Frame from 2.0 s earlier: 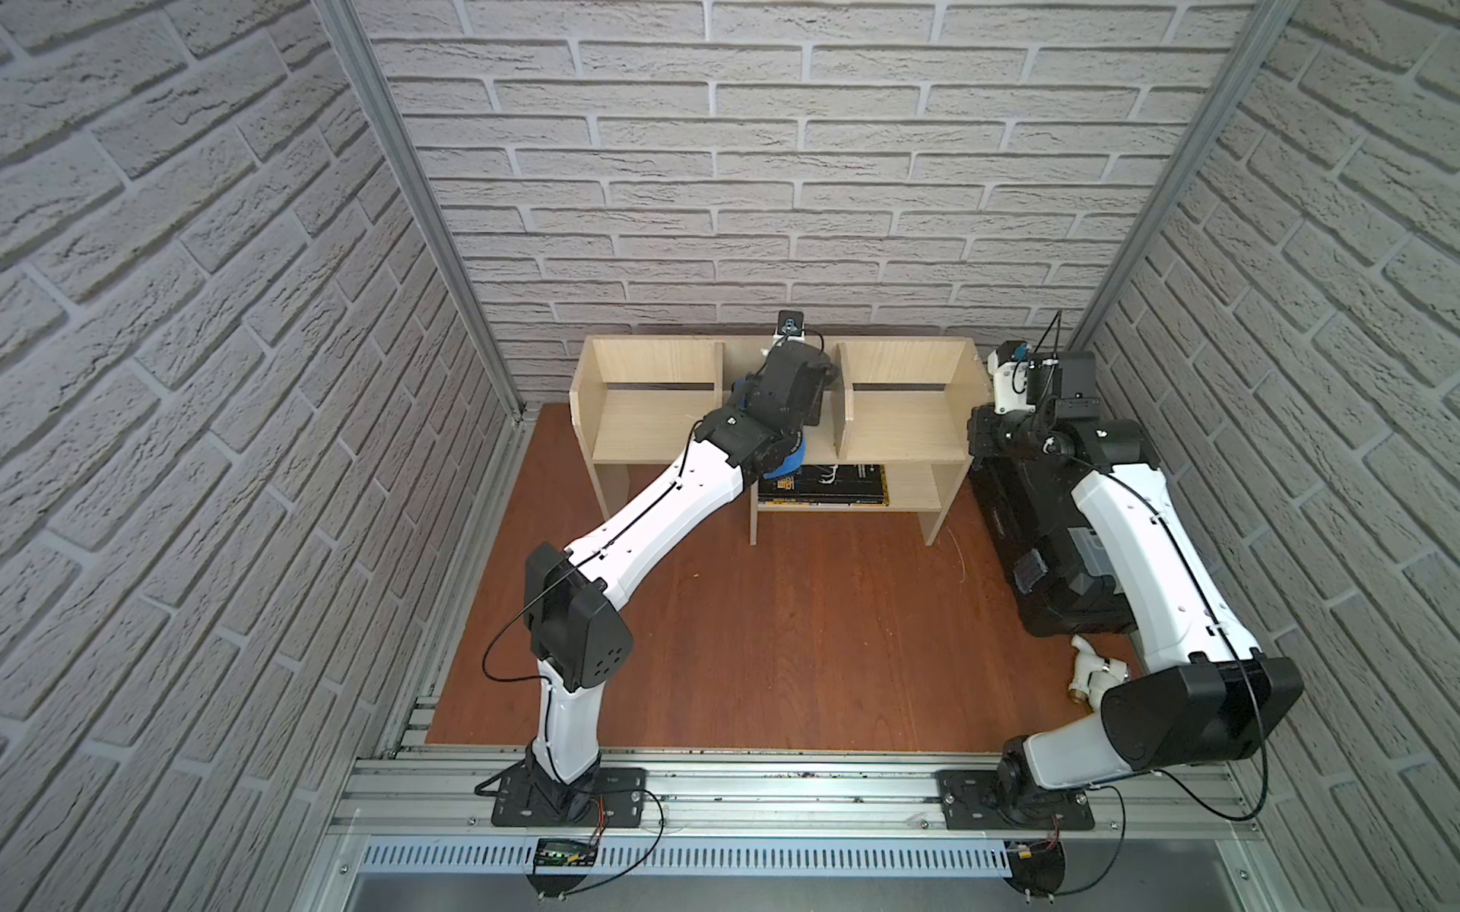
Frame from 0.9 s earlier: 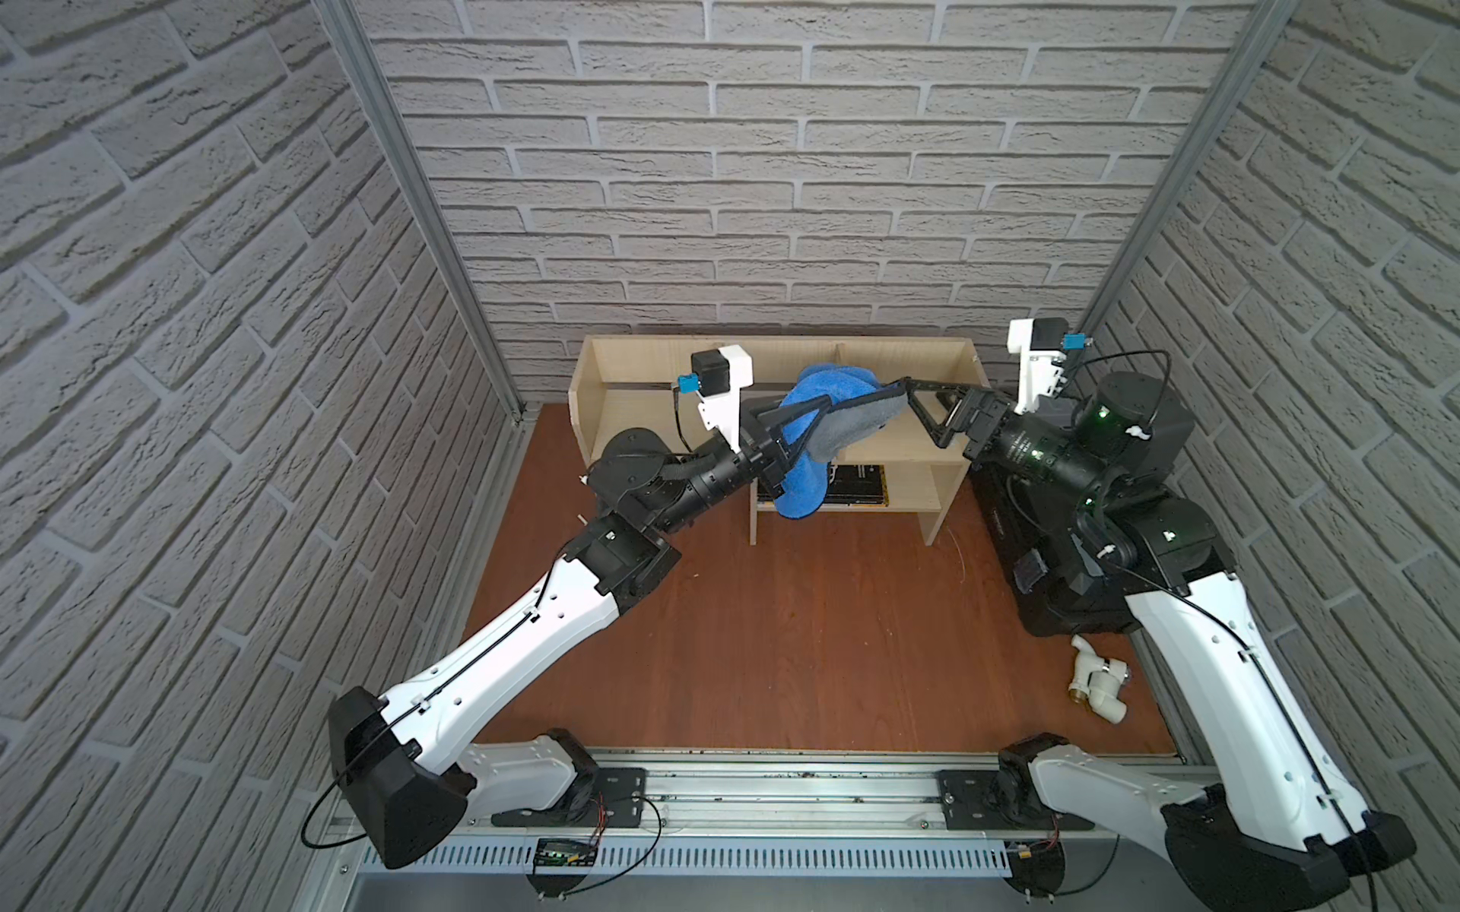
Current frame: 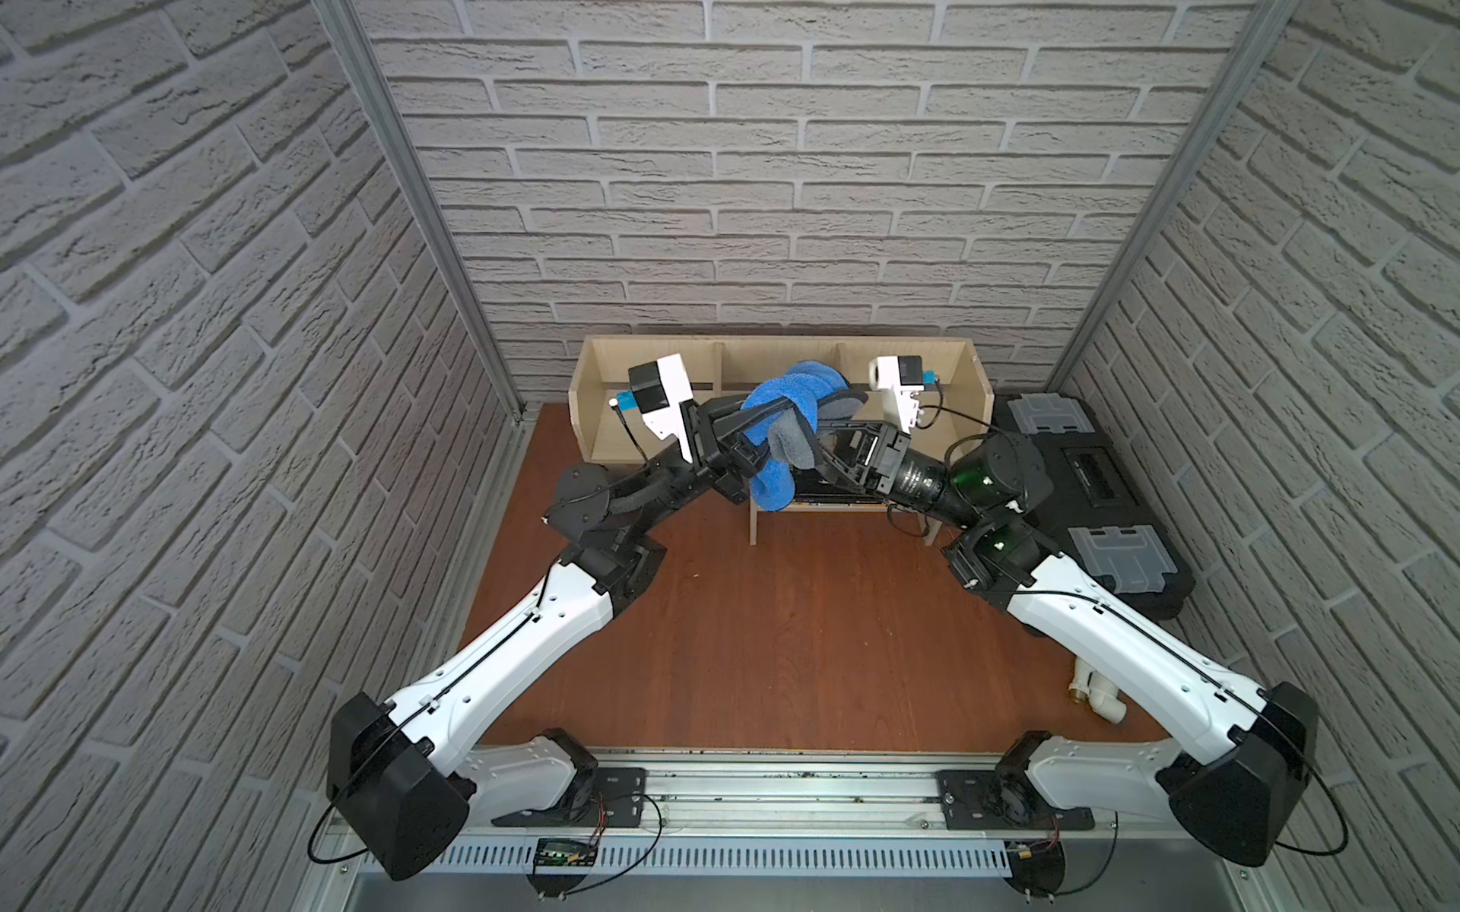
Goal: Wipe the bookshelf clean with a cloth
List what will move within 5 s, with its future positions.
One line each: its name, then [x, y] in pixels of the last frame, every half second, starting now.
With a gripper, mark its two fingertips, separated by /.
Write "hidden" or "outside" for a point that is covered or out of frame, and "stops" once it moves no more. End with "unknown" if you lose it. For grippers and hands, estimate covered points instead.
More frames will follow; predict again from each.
blue and grey cloth: [794, 429] [794, 435] [958, 349] [912, 445] [917, 447] [903, 440] [908, 440] [909, 440] [914, 431] [911, 446] [915, 409]
robot's left gripper: [797, 394]/[799, 399] [772, 389]/[800, 420] [572, 354]/[648, 349] [511, 429]/[575, 412] [568, 428]/[606, 420] [579, 425]/[586, 424] stops
robot's right gripper: [793, 421]/[781, 427] [788, 420]/[788, 421] [951, 331]/[954, 332] [902, 420]/[906, 420] [910, 427]/[914, 427] [879, 422]/[883, 422] [908, 423]/[912, 424] [885, 407]/[889, 407] [921, 410]/[925, 410] [889, 431]/[893, 432] [890, 368]/[894, 368]

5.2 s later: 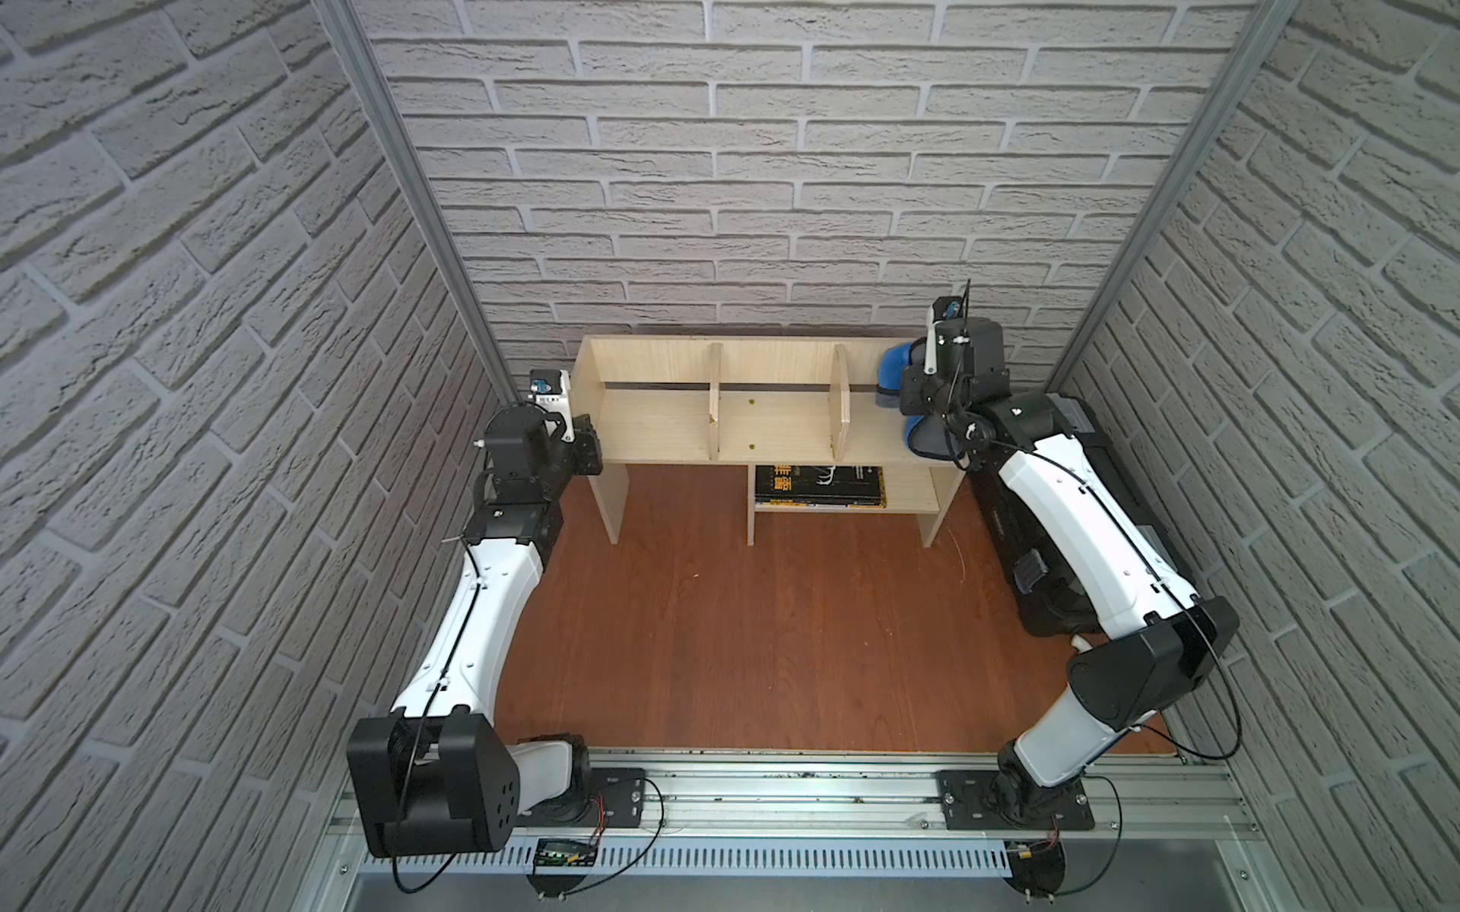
blue and grey cloth: [917, 394] [915, 425] [892, 381] [895, 415] [909, 380] [888, 406] [888, 421] [878, 374] [839, 378] [940, 353] [960, 404]
robot's right gripper: [919, 368]/[924, 368] [913, 411]/[917, 411] [876, 362]/[879, 362] [907, 409]/[911, 410] [910, 363]/[914, 364] [885, 400]/[889, 400] [891, 434]/[895, 434] [878, 355]/[882, 355] [840, 369]/[844, 368] [940, 334]/[945, 334] [971, 401]/[975, 402]

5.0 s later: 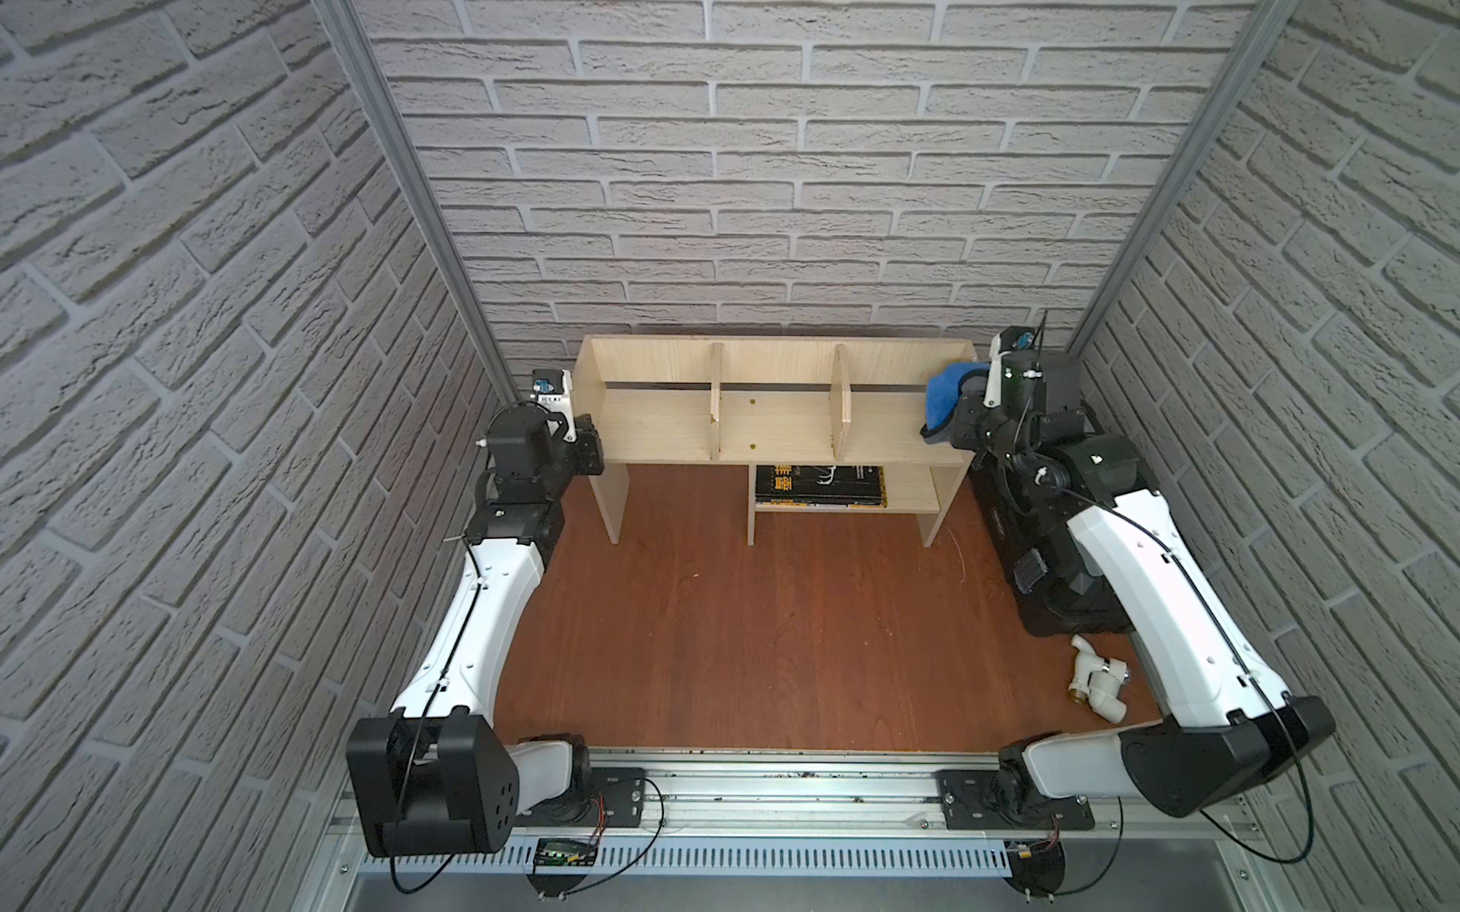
blue and grey cloth: [960, 404] [960, 367] [929, 396] [874, 365] [824, 401] [760, 388] [728, 394] [735, 395] [735, 391] [772, 400] [765, 424]
robot's right gripper: [971, 401]/[975, 402] [967, 345]/[972, 345] [933, 402]/[938, 402] [851, 345]/[856, 344] [837, 406]/[841, 405] [749, 376]/[753, 374] [738, 409]/[742, 408] [746, 362]/[750, 361] [744, 401]/[748, 400] [788, 370]/[792, 369] [767, 420]/[771, 419]

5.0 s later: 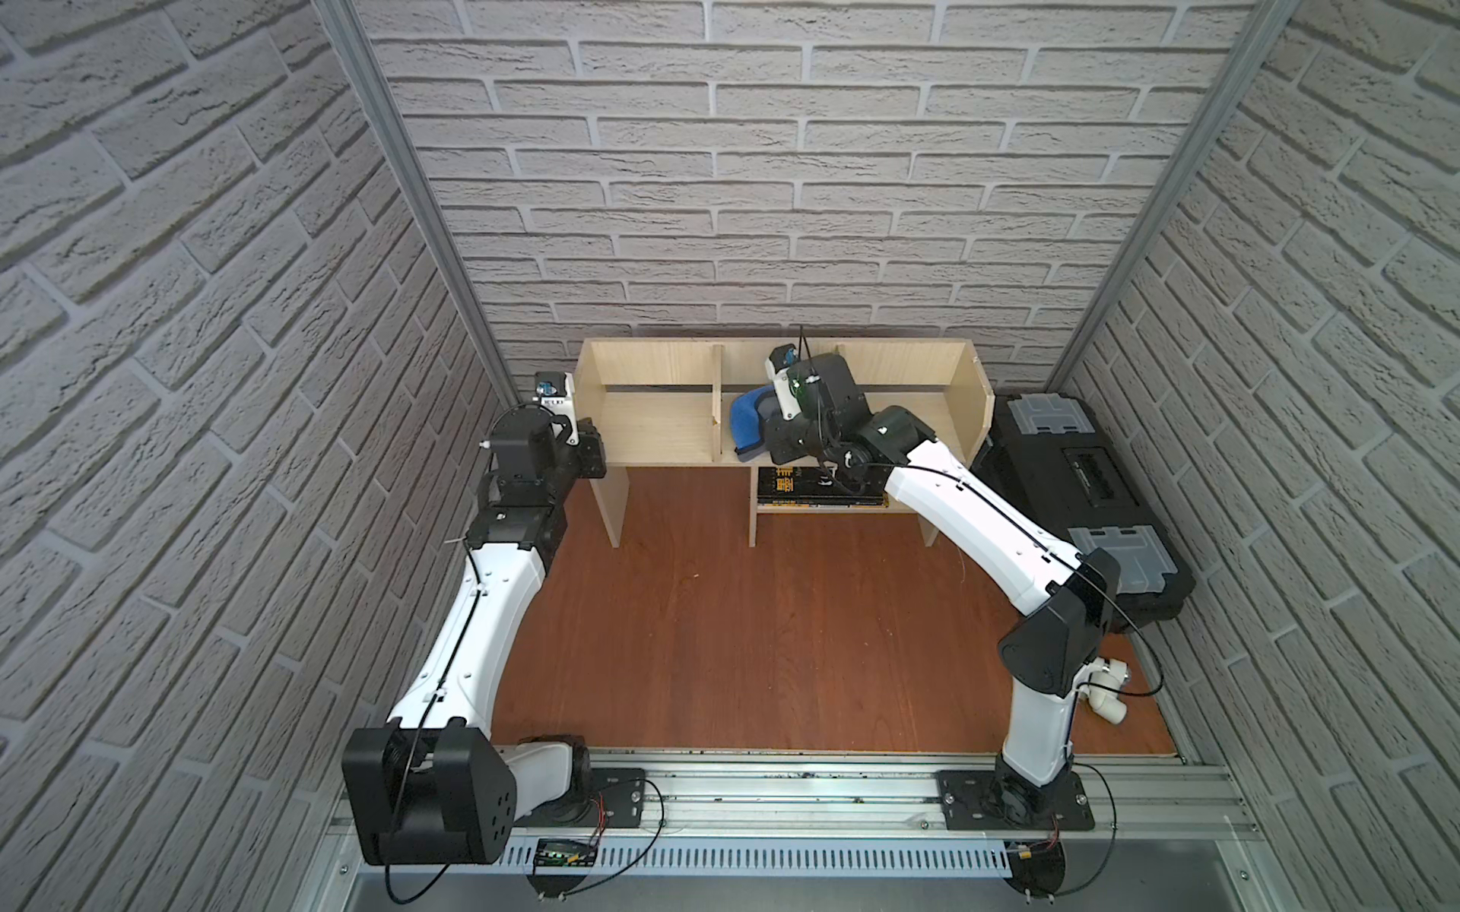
blue and grey cloth: [764, 424] [782, 428] [808, 401] [833, 383] [844, 438] [823, 565] [811, 617] stops
robot's left gripper: [585, 426]/[592, 426] [585, 426]/[592, 426] [585, 426]/[592, 426] [585, 427]/[592, 426] [584, 426]/[592, 426] [562, 433]/[616, 426] [527, 483]/[593, 469] [528, 522]/[586, 512] [545, 532]/[600, 523] [566, 536]/[619, 532] [566, 535]/[619, 532]
robot's right gripper: [769, 420]/[773, 419] [794, 438]/[798, 437] [839, 325]/[844, 324] [840, 377]/[845, 376] [865, 445]/[869, 444] [836, 559]/[839, 556] [787, 619]/[836, 594] [933, 493]/[1000, 496] [966, 506]/[1024, 519] [929, 523]/[983, 524] [927, 524]/[981, 524]

